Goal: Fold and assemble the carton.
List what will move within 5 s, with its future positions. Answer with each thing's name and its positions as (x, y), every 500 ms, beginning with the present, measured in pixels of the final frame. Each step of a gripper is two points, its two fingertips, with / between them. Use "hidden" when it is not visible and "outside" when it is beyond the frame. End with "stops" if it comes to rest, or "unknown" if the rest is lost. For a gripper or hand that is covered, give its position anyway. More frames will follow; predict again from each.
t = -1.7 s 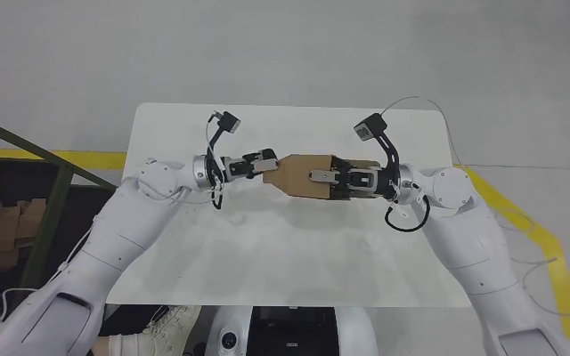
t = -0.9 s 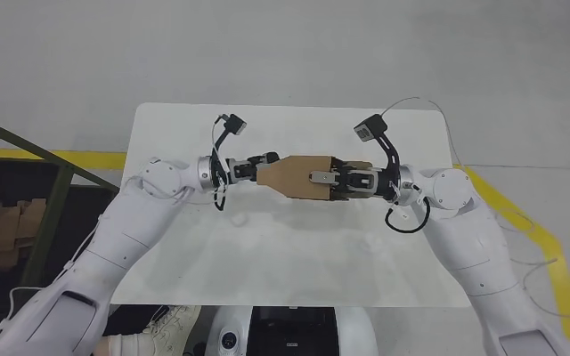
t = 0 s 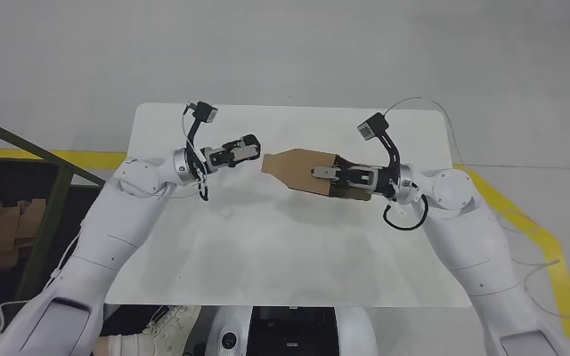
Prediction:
brown cardboard carton: (316, 175) (315, 175) (317, 176) (319, 178) (320, 179) (321, 180) (321, 180) (321, 179) (315, 183) (307, 189) (300, 194)
robot's left gripper: (259, 144)/(256, 150) (267, 150)/(275, 163) (272, 153)/(281, 165) (275, 158)/(283, 167) (282, 164)/(289, 173) (288, 168)/(295, 177) (294, 170)/(300, 178) (278, 156)/(285, 163) (256, 140)/(259, 166) (251, 137)/(260, 173) (246, 138)/(261, 180)
robot's right gripper: (311, 171)/(311, 171) (308, 169)/(308, 169) (308, 173)/(308, 173) (308, 174)/(308, 174) (310, 175)/(309, 175) (310, 176)/(310, 176) (310, 176)/(310, 176) (310, 175)/(310, 175) (302, 174)/(302, 174) (288, 186)/(288, 186) (284, 180)/(296, 192)

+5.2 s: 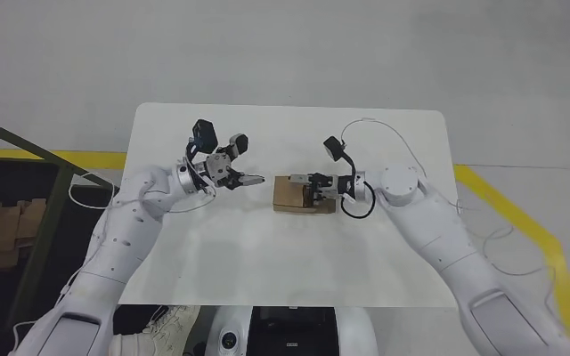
robot's left gripper: (247, 139)/(263, 182) (250, 140)/(268, 190) (254, 145)/(269, 199) (266, 163)/(272, 214) (272, 169)/(273, 219) (278, 167)/(275, 216) (283, 168)/(280, 216) (283, 168)/(280, 216) (285, 172)/(283, 212) stops
robot's right gripper: (290, 177)/(305, 195) (306, 183)/(318, 196) (319, 185)/(327, 194) (319, 185)/(327, 194) (319, 185)/(327, 194) (319, 185)/(327, 194) (319, 185)/(327, 194) (319, 185)/(327, 194) (317, 188)/(326, 196) (305, 215)/(318, 217) (312, 215)/(312, 215)

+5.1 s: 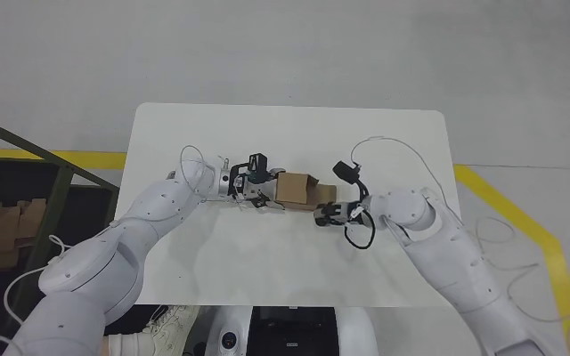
robot's right gripper: (313, 214)/(313, 214) (313, 205)/(314, 205) (313, 198)/(313, 198) (313, 197)/(313, 197) (320, 194)/(320, 194) (311, 197)/(311, 197) (305, 194)/(305, 194) (305, 194)/(305, 194) (300, 196)/(300, 196) (318, 194)/(318, 194) (321, 185)/(322, 185)

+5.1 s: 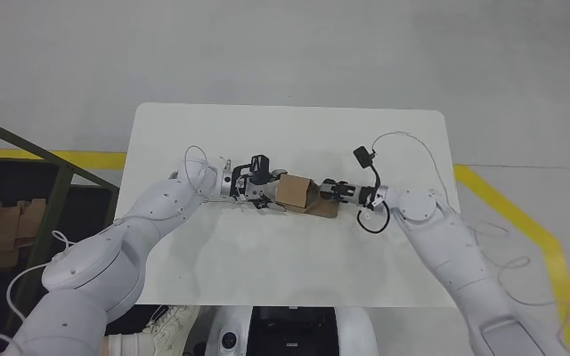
robot's right gripper: (318, 187)/(319, 187) (301, 189)/(301, 189) (304, 185)/(304, 185) (327, 188)/(327, 188) (309, 199)/(310, 199) (299, 195)/(299, 195) (328, 183)/(328, 184) (335, 196)/(343, 203) (324, 197)/(332, 204) (315, 195)/(322, 203) (311, 190)/(316, 196)

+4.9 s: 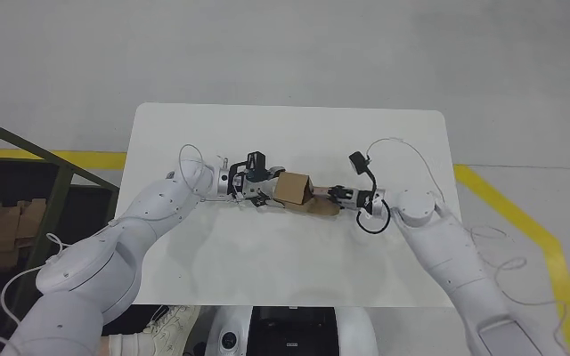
robot's right gripper: (312, 190)/(318, 197) (304, 191)/(311, 196) (309, 186)/(315, 193) (316, 182)/(324, 192) (317, 188)/(320, 192) (307, 179)/(320, 195) (312, 174)/(315, 190) (312, 180)/(316, 191) (310, 183)/(311, 188) (310, 185)/(313, 190) (310, 188)/(315, 194)

